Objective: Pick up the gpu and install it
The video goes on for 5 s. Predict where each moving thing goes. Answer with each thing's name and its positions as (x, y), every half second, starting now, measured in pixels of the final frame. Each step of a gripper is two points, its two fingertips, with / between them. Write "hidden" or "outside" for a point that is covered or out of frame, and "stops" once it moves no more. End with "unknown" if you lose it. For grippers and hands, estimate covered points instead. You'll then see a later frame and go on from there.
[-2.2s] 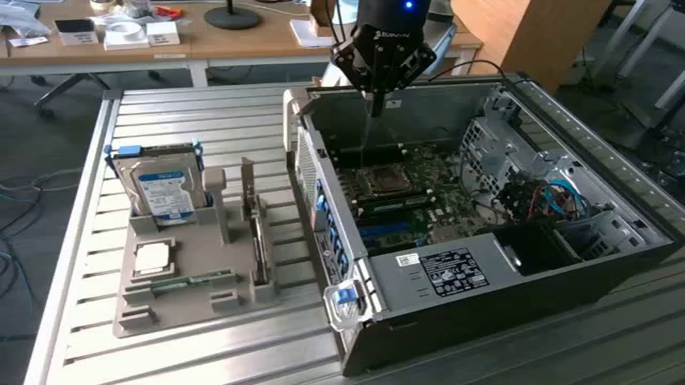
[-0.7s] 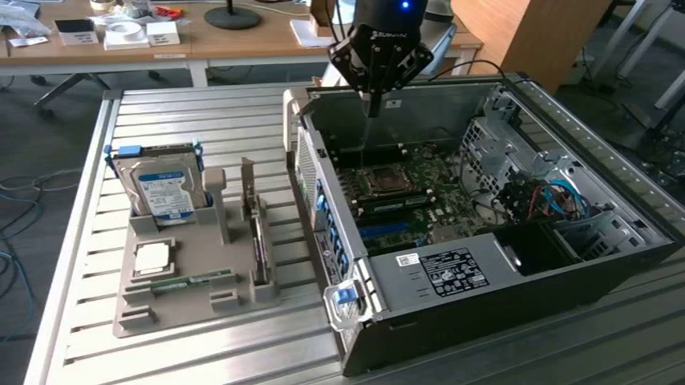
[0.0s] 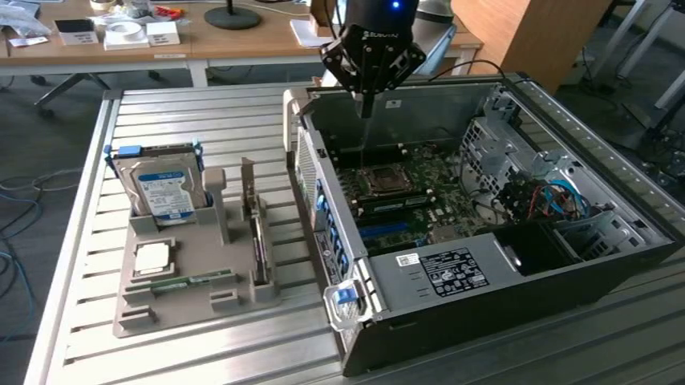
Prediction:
gripper: (363, 114)/(362, 114) (357, 115)/(357, 115) (351, 115)/(350, 115) (344, 116)/(343, 116) (336, 117)/(335, 117) (326, 118)/(325, 118) (319, 119)/(318, 119) (312, 119)/(312, 119) (305, 120)/(304, 120) (297, 121)/(296, 121) (289, 122)/(289, 122)

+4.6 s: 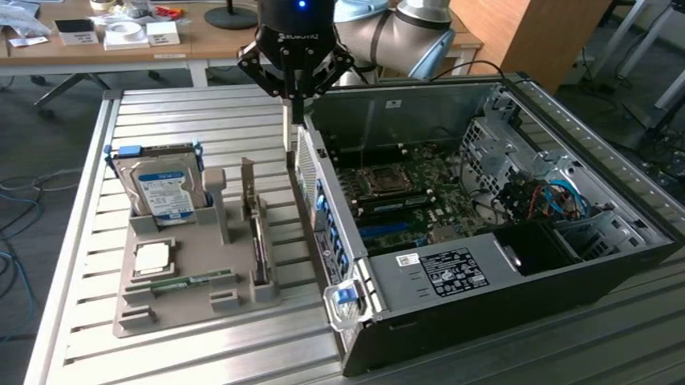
gripper: (295, 121)/(295, 121) (288, 122)/(288, 122) (282, 122)/(281, 122) (276, 123)/(276, 123) (270, 124)/(270, 124) (265, 124)/(264, 124) (259, 125)/(259, 125) (253, 125)/(252, 125) (247, 126)/(246, 126) (243, 126)/(242, 126) (238, 127)/(238, 127)

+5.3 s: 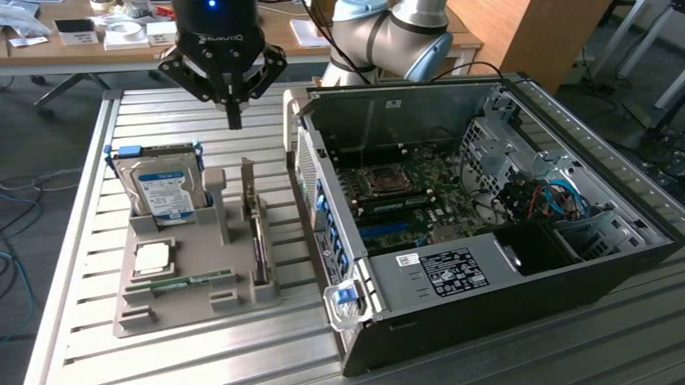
gripper: (235, 127)/(234, 127) (229, 128)/(228, 128) (229, 128)/(228, 128) (229, 130)/(228, 130) (229, 134)/(229, 134) (230, 138)/(229, 138) (230, 140)/(230, 140) (231, 142)/(230, 142) stops

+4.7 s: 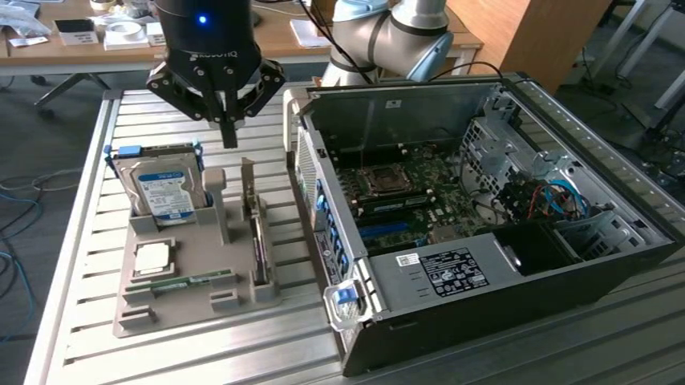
gripper: (231, 145)/(231, 145) (231, 146)/(231, 147) (231, 148)/(231, 148) (231, 148)/(231, 148) (232, 150)/(231, 150) (232, 154)/(232, 154) (233, 158)/(232, 158) stops

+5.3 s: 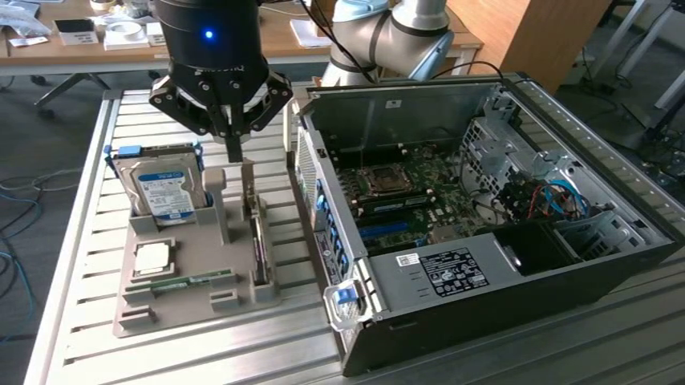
gripper: (236, 159)/(236, 159) (239, 159)/(233, 160) (248, 158)/(224, 160) (253, 157)/(218, 160) (253, 157)/(218, 160) (253, 158)/(218, 161) (253, 160)/(219, 163) (253, 160)/(219, 163) (254, 161)/(219, 164) (254, 164)/(219, 167) (254, 167)/(220, 170)

